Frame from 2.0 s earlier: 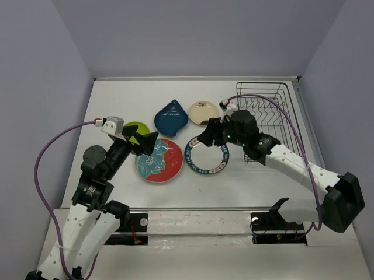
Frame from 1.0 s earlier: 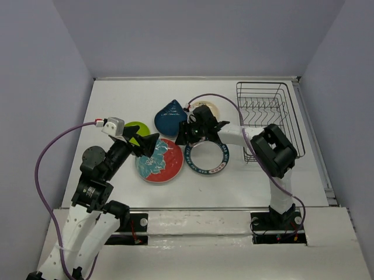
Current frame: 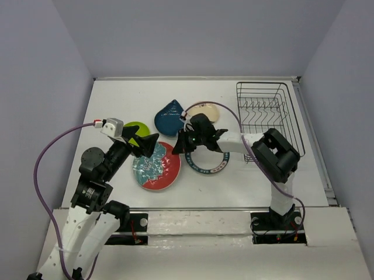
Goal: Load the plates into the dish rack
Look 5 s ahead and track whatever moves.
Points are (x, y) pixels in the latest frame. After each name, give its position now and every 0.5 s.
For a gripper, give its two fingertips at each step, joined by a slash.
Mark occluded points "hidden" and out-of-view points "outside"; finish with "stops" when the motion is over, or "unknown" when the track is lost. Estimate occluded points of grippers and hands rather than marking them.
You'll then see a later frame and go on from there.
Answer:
red and teal floral plate: (157, 166) (193, 124) (267, 84) (289, 75) (292, 84) (287, 98) (283, 103) stops
robot's left gripper: (139, 126)/(158, 133) (138, 126)/(157, 133) (143, 129)/(161, 139) (148, 134)/(165, 147) (150, 136)/(166, 150) (150, 135)/(166, 149) (160, 136)/(177, 145) (178, 148)/(189, 149) (181, 155)/(189, 154) (194, 144)/(194, 144) (182, 141)/(182, 141)
robot's right gripper: (173, 152)/(173, 152) (195, 123)/(195, 123) (287, 81)/(288, 81) (310, 64)/(310, 64) (310, 68)/(310, 68) (301, 80)/(302, 80) (290, 88)/(298, 88) (289, 79)/(310, 85) (255, 104)/(268, 107) (235, 120)/(246, 121) (207, 136)/(220, 131)

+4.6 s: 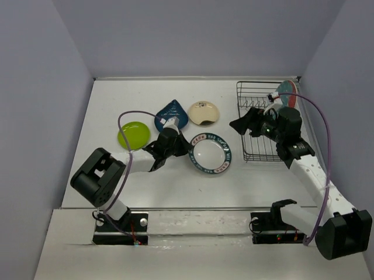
white plate with lettered teal rim: (210, 153) (202, 153) (202, 139) (232, 102) (274, 83) (274, 96) (270, 104) stops
robot's left gripper: (192, 146)/(192, 146) (181, 139)/(181, 139) (170, 137)/(180, 140) (148, 126)/(168, 131) (148, 128)/(167, 134) (150, 129)/(169, 134) (148, 131)/(166, 131) (153, 130)/(163, 125) (155, 132)/(165, 127) (160, 125)/(161, 124) (151, 131)/(151, 131)
robot's right gripper: (230, 123)/(242, 123) (207, 137)/(219, 132) (206, 143)/(206, 143) (253, 90)/(253, 90) (291, 83)/(291, 83) (284, 94)/(284, 94) (268, 102)/(286, 103) (256, 99)/(274, 102) (229, 124)/(243, 122) (225, 127)/(237, 125) (208, 132)/(219, 130)

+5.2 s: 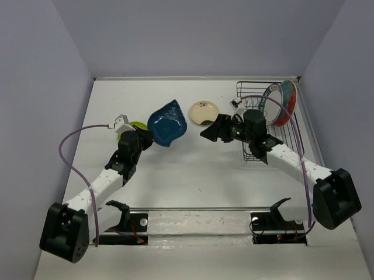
dark blue leaf-shaped plate: (167, 124) (179, 131) (211, 110) (247, 90) (266, 91) (266, 97) (262, 102) stops
robot's left gripper: (152, 131)/(152, 131) (165, 140)/(165, 140) (158, 128)/(171, 125) (149, 133)/(167, 138) (149, 136)/(167, 142) (150, 136)/(168, 142) (150, 136)/(168, 142) (157, 138)/(174, 144) (166, 135)/(182, 136) (177, 126)/(189, 123) (184, 115)/(191, 111)
robot's right gripper: (200, 133)/(211, 133) (184, 134)/(191, 135) (201, 116)/(204, 116) (262, 76)/(267, 76) (276, 86)/(280, 85) (271, 93)/(275, 92) (266, 97)/(270, 96) (258, 100)/(273, 97) (248, 89)/(267, 90) (225, 124)/(239, 125) (223, 129)/(234, 129)

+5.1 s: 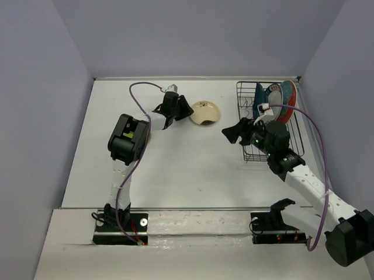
small beige plate: (205, 113) (205, 116) (207, 139) (206, 139) (234, 101) hidden hidden (252, 107) stops
robot's left gripper: (186, 114)/(193, 111) (191, 114)/(191, 114) (191, 133)/(191, 133) (182, 136)/(190, 136) (159, 128)/(175, 133) (151, 133)/(169, 138) (152, 134)/(170, 140) (152, 134)/(170, 139) (147, 137)/(166, 139) (127, 135)/(144, 129) (127, 153)/(136, 139)
robot's right gripper: (222, 130)/(233, 129) (219, 133)/(230, 132) (211, 134)/(224, 131) (213, 134)/(213, 134) (251, 84)/(251, 84) (259, 84)/(259, 84) (262, 84)/(262, 84) (259, 94)/(259, 94) (250, 95)/(260, 92) (237, 95)/(251, 94) (213, 130)/(222, 127)

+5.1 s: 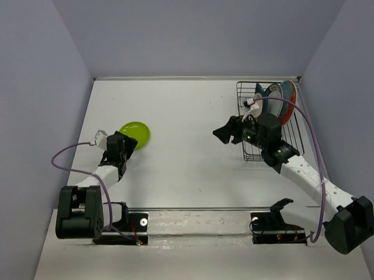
lime green plate: (134, 135) (137, 132) (165, 133) (178, 135) (181, 137) (186, 142) (205, 121) (252, 93) hidden (250, 109) (250, 109)
robot's left gripper: (126, 151)/(133, 138) (127, 140)/(127, 140) (156, 128)/(156, 128) (162, 138)/(162, 138) (164, 139)/(164, 139) (169, 141)/(169, 141) (165, 130)/(176, 132) (150, 128)/(167, 132) (148, 130)/(166, 134) (147, 130)/(165, 134) (140, 126)/(158, 129)
robot's right gripper: (212, 132)/(221, 129) (210, 135)/(219, 132) (199, 139)/(210, 137) (194, 143)/(202, 140) (197, 154)/(200, 145) (192, 144)/(197, 139) (213, 116)/(214, 116) (261, 89)/(262, 89) (260, 96)/(261, 96) (246, 100)/(264, 100) (251, 97)/(271, 98)

